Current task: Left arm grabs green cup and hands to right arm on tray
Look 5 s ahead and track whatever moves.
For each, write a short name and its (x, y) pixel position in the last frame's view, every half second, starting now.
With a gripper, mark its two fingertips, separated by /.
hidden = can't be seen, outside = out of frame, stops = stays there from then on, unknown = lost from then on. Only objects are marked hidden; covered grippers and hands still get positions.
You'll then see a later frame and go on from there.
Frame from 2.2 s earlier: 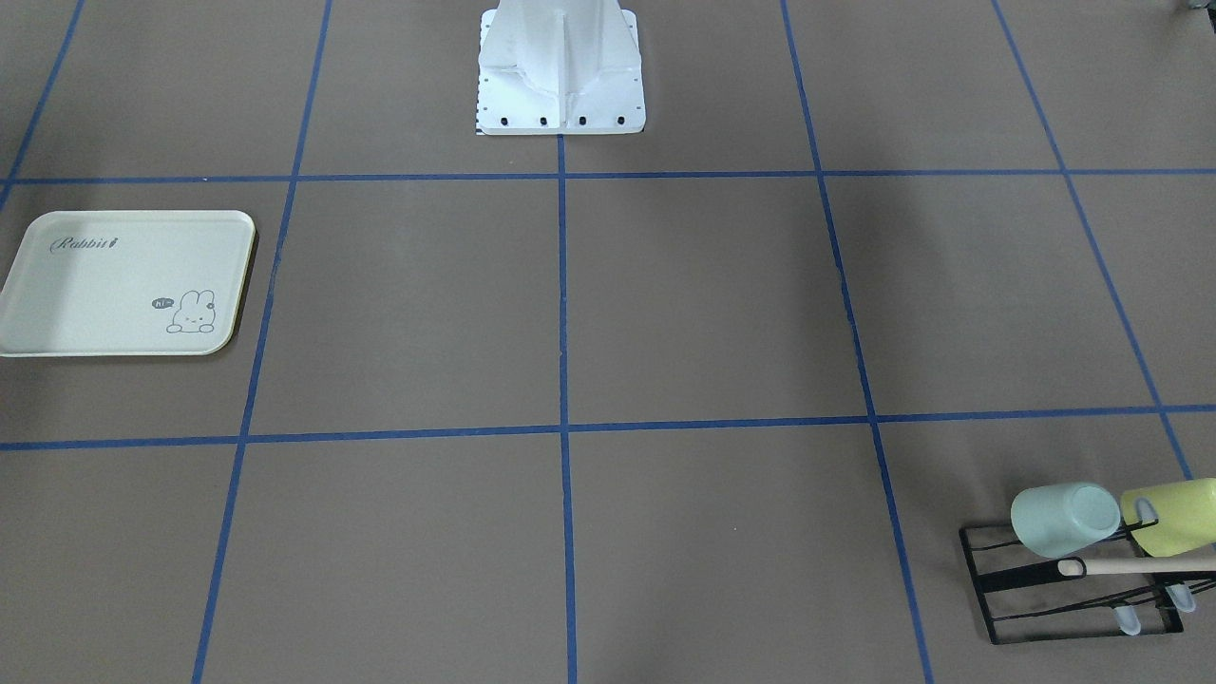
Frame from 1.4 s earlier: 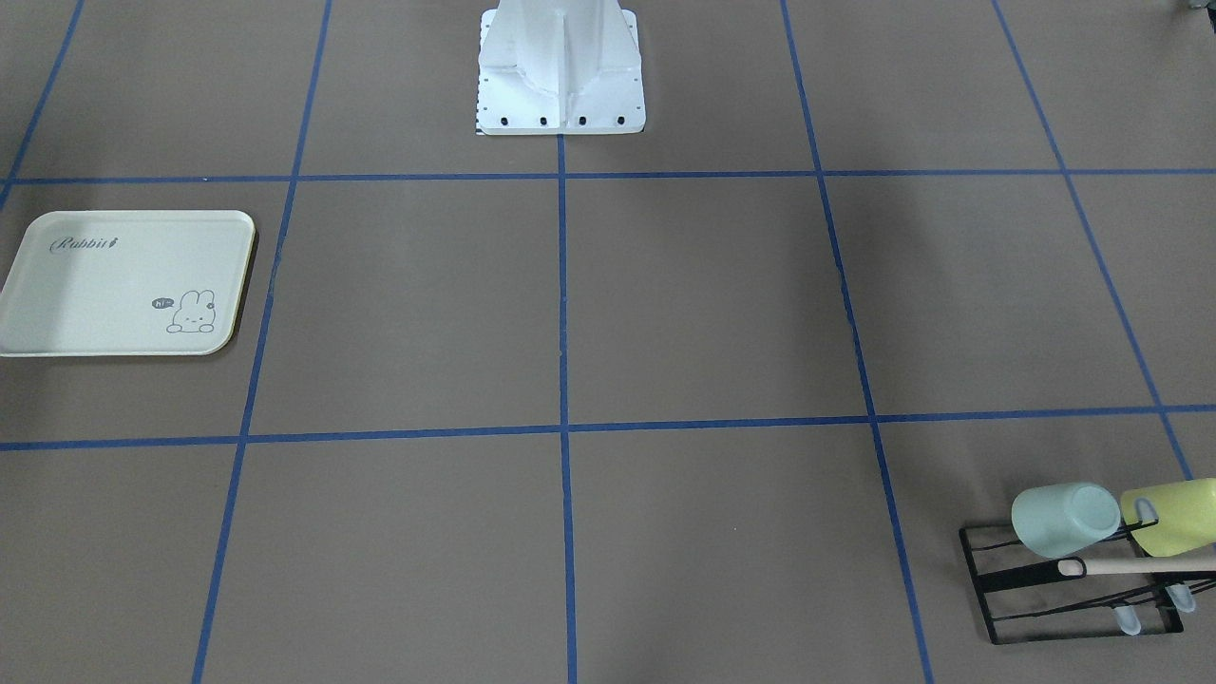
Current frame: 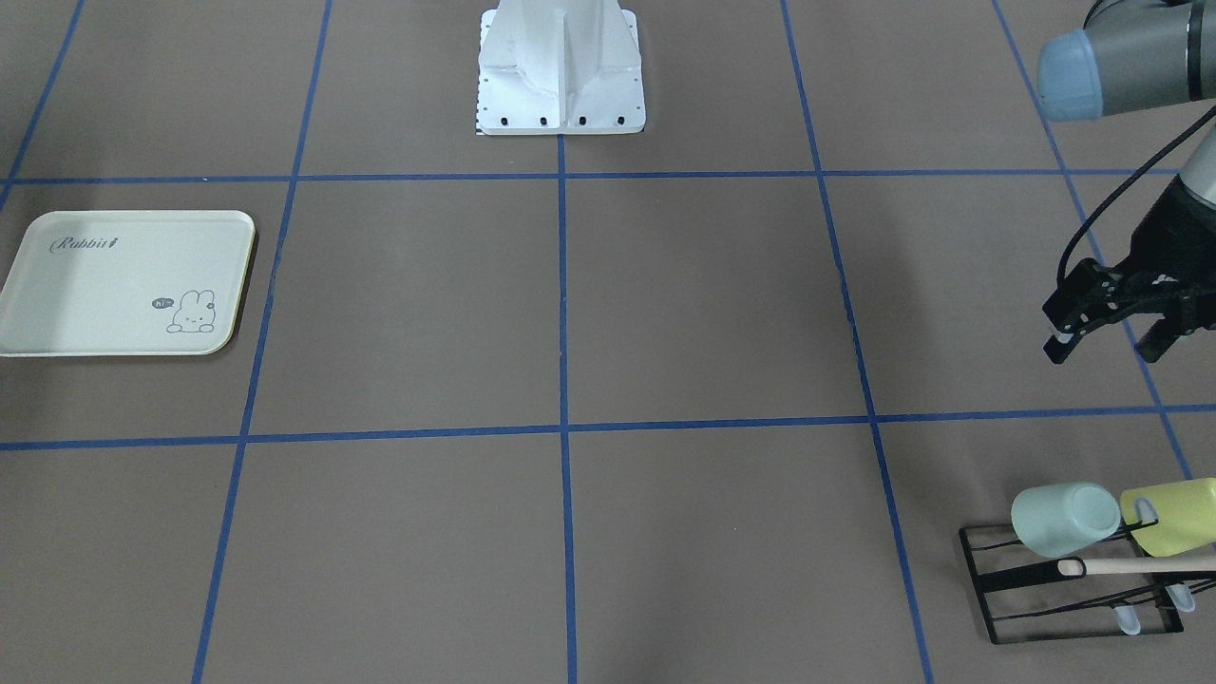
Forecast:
robot's left gripper: (1138, 356)/(1051, 355) (1156, 397)/(1073, 406) (1161, 424)/(1083, 437) (1138, 442)/(1061, 459) (1128, 459)/(1054, 475) (1108, 471)/(1035, 487) (1099, 481)/(1026, 498) (1095, 495)/(1022, 512) (1095, 498)/(1022, 515) (1102, 505)/(1028, 524) (1115, 511)/(1040, 532)

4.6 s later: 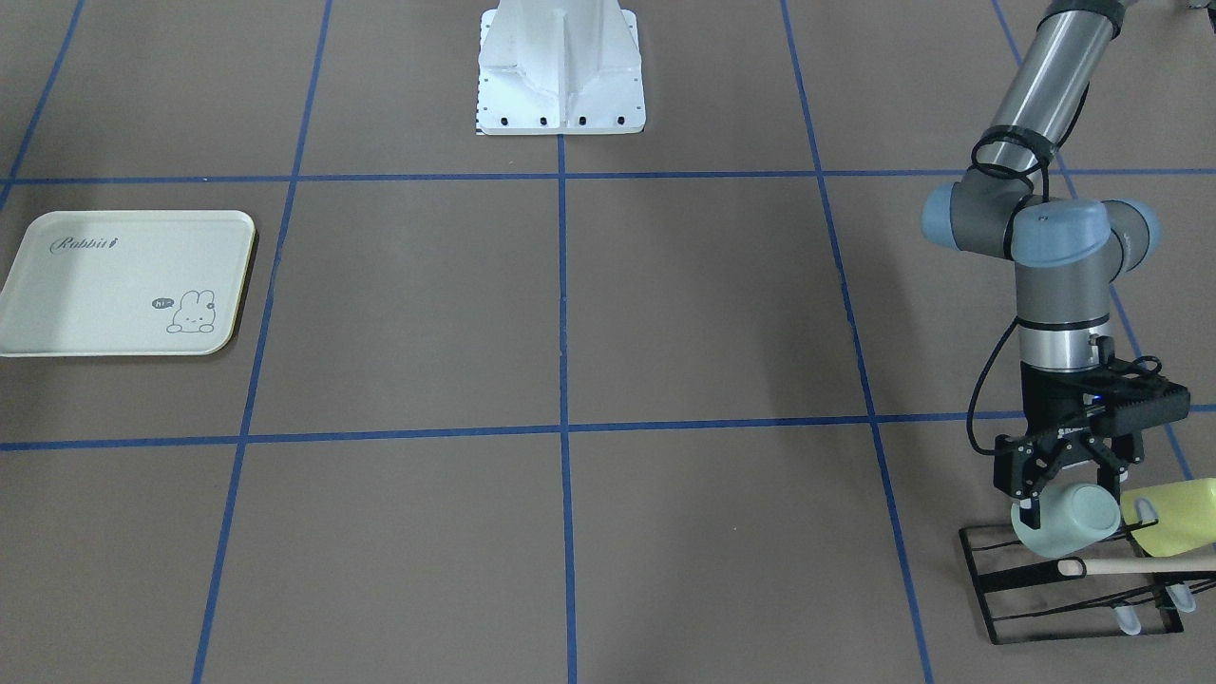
pale green cup: (1064, 519) (1064, 519) (1064, 519) (1069, 520) (1077, 522) (1103, 519) (1128, 515) (1147, 510) (1155, 502) (1135, 501) (1089, 505)
robot's left gripper: (1104, 506)/(1030, 525) (1117, 512)/(1042, 533) (1121, 516)/(1049, 537) (1114, 524)/(1055, 540) (1125, 529)/(1072, 545) (1143, 532)/(1088, 547) (1158, 529)/(1101, 543) outside/(1157, 525) outside/(1163, 516) (1209, 506)/(1149, 519) (1154, 506)/(1110, 519)

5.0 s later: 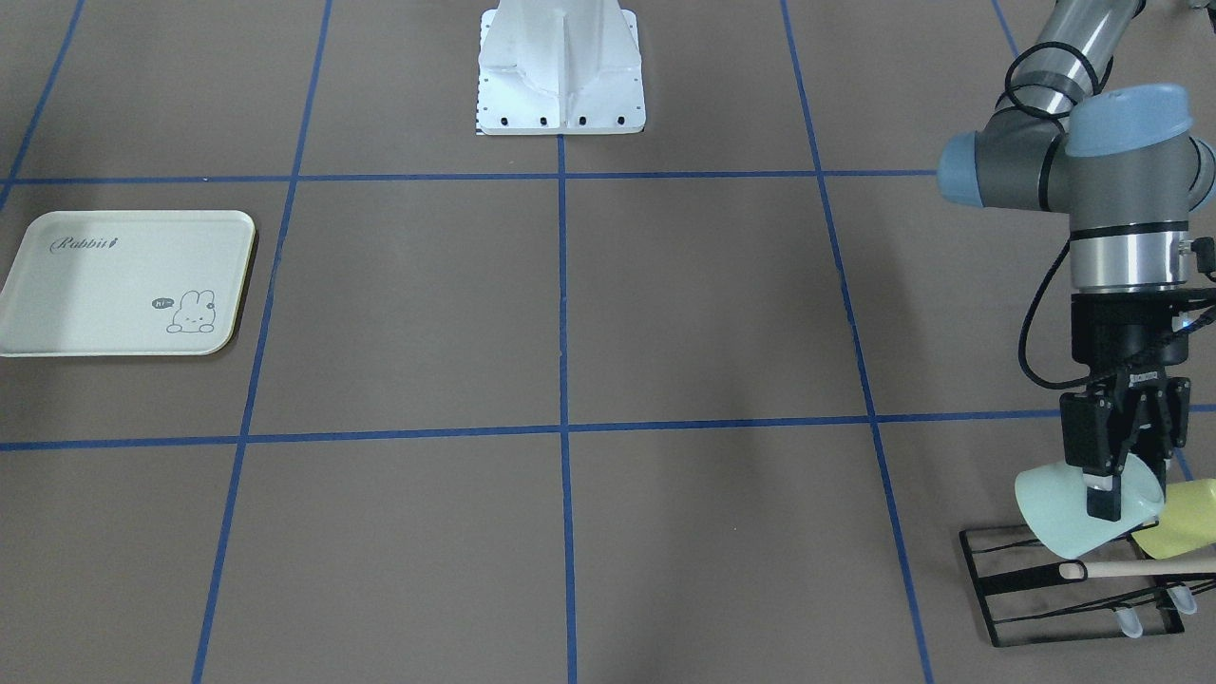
pale green cup: (1087, 505) (962, 461) (838, 417) (726, 375) (695, 355) (664, 334) (651, 297) (631, 255) (605, 212) (580, 169) (571, 157)
robot's left gripper: (1149, 506)/(1106, 519) (1002, 477)/(977, 488) (864, 422)/(849, 428) (737, 376)/(731, 377) (689, 348)/(687, 345) (691, 343)/(690, 340) (680, 311)/(680, 302) (656, 274)/(656, 262) (629, 226)/(631, 209) (601, 196)/(601, 179) (596, 181)/(597, 163)
robot's right gripper: outside outside outside outside outside outside (69, 311)/(6, 334) (241, 236)/(193, 269) (339, 157)/(302, 211) (442, 98)/(419, 174) (460, 103)/(437, 176)

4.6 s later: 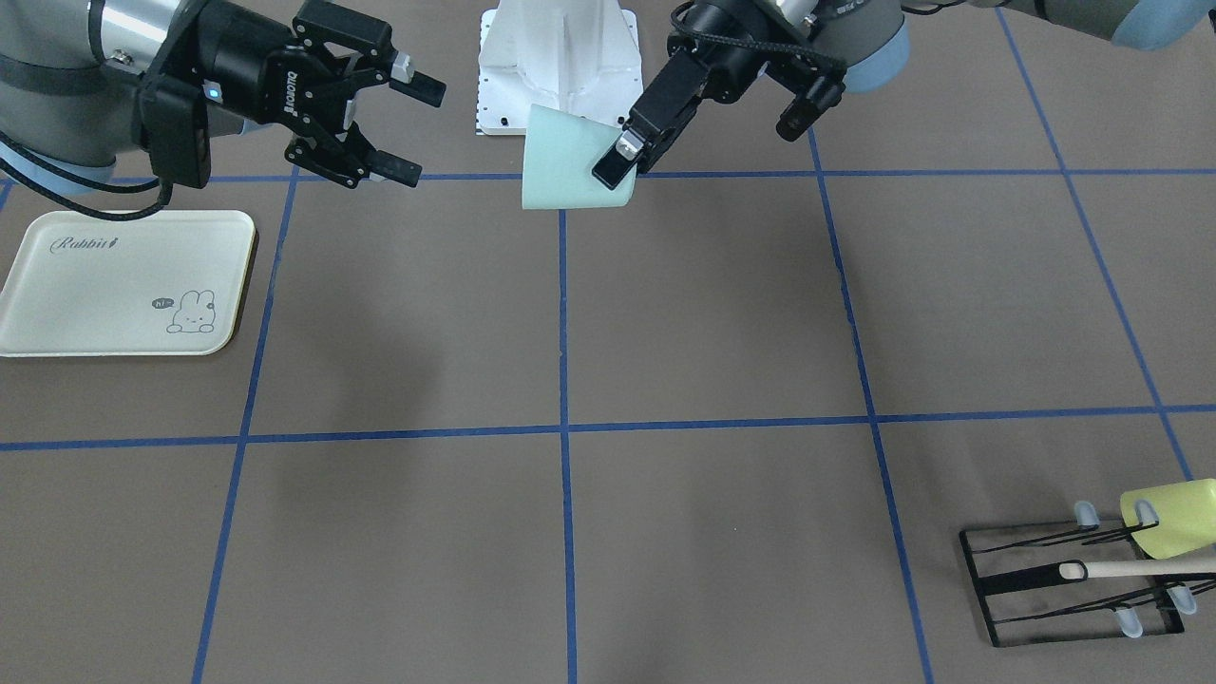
pale green cup: (576, 161) (570, 156) (564, 151) (557, 145) (544, 136) (532, 129) (523, 123) (514, 117) (510, 114) (507, 117) (505, 130)
robot's left gripper: (599, 193)/(599, 176) (595, 181)/(597, 163) (588, 183)/(588, 168) (582, 181)/(581, 167) (570, 174)/(568, 161) (555, 163)/(553, 152) (546, 157)/(544, 145) (540, 153)/(537, 142) (536, 154)/(532, 144) (536, 156)/(532, 146) (545, 161)/(540, 147)
robot's right gripper: (449, 95)/(426, 172) (462, 106)/(439, 177) (474, 114)/(455, 169) (481, 120)/(466, 163) (484, 128)/(472, 161) (483, 132)/(472, 161) (482, 136)/(472, 161) (482, 137)/(473, 160) (482, 141)/(476, 156) stops

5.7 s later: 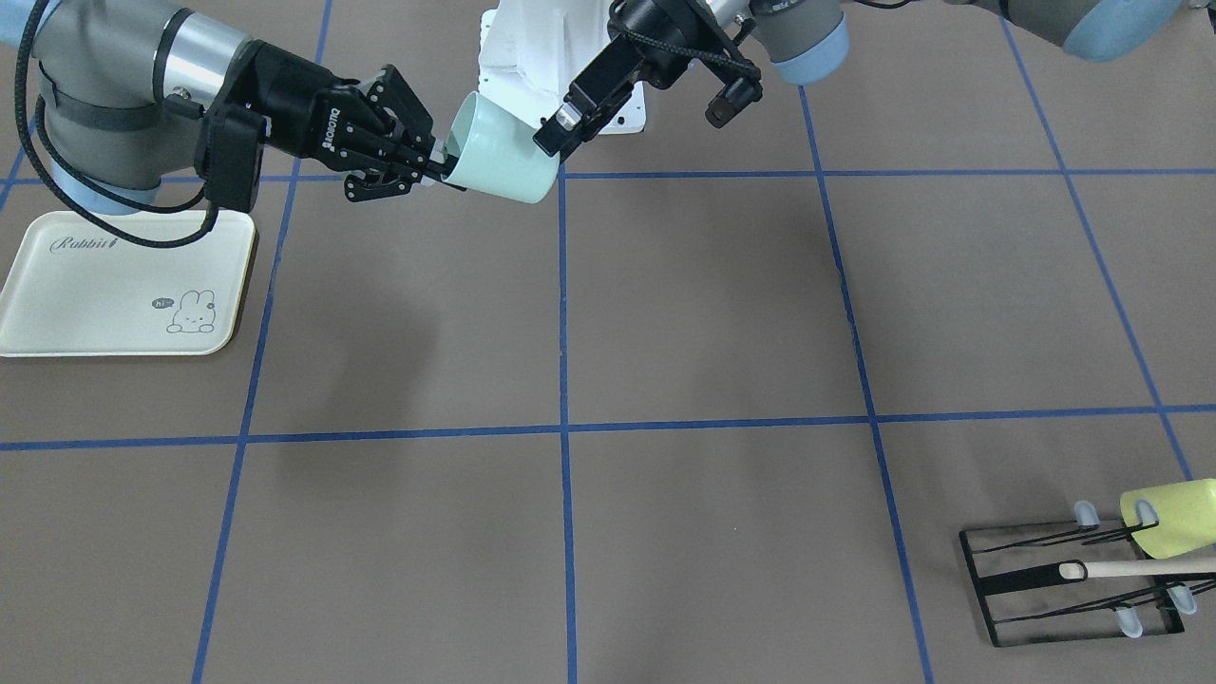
pale green cup: (504, 148) (400, 256) (234, 331) (127, 346) (96, 323) (104, 289) (112, 256) stops
robot's left gripper: (548, 163)/(542, 148) (556, 173)/(546, 157) (596, 218)/(557, 194) (673, 273)/(611, 254) (707, 294)/(640, 280) stops
robot's right gripper: (447, 203)/(446, 206) (345, 294)/(343, 297) (182, 358)/(179, 360) (84, 358)/(81, 359) (36, 317)/(33, 318) (61, 274)/(59, 275) (78, 254)/(75, 255) (79, 255)/(76, 256) (81, 258)/(76, 260) (91, 248)/(37, 266) (71, 230)/(3, 256)

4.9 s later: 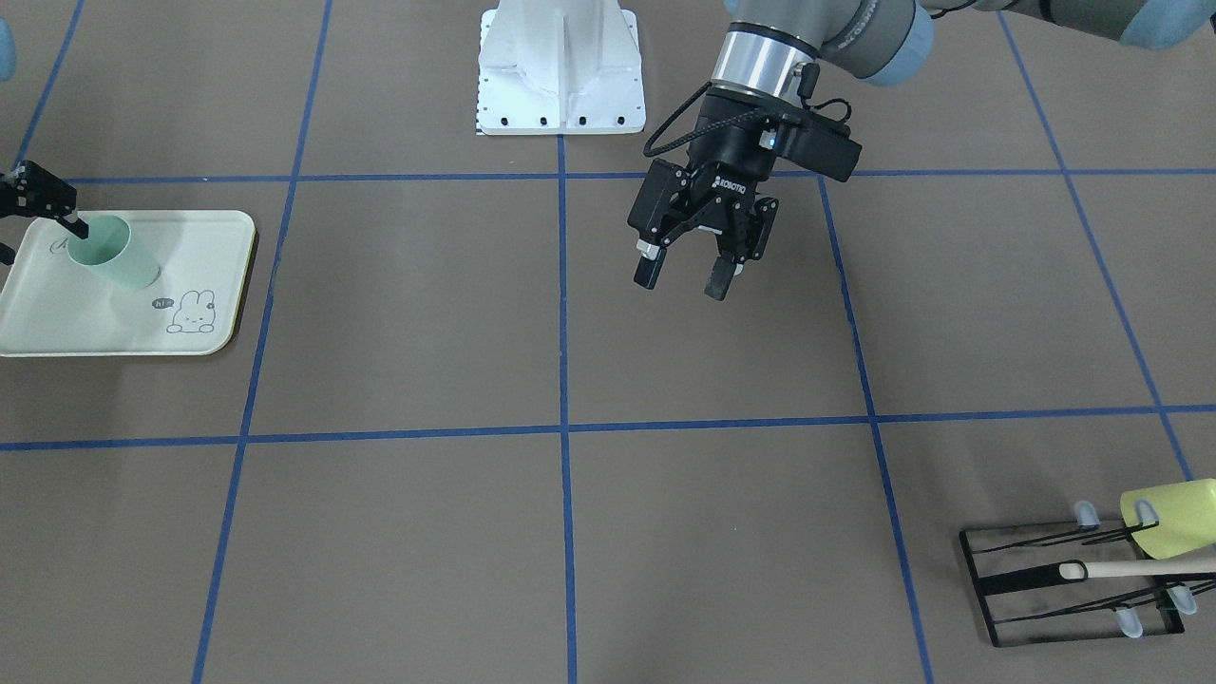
robot's left gripper: (710, 297)/(645, 285) (722, 305)/(655, 294) (796, 335)/(719, 333) (946, 352)/(862, 356) (1153, 321)/(1069, 316) outside/(1206, 265) outside outside outside outside outside
robot's right gripper: (79, 234)/(11, 258) (35, 241)/outside outside outside outside outside outside outside outside stops

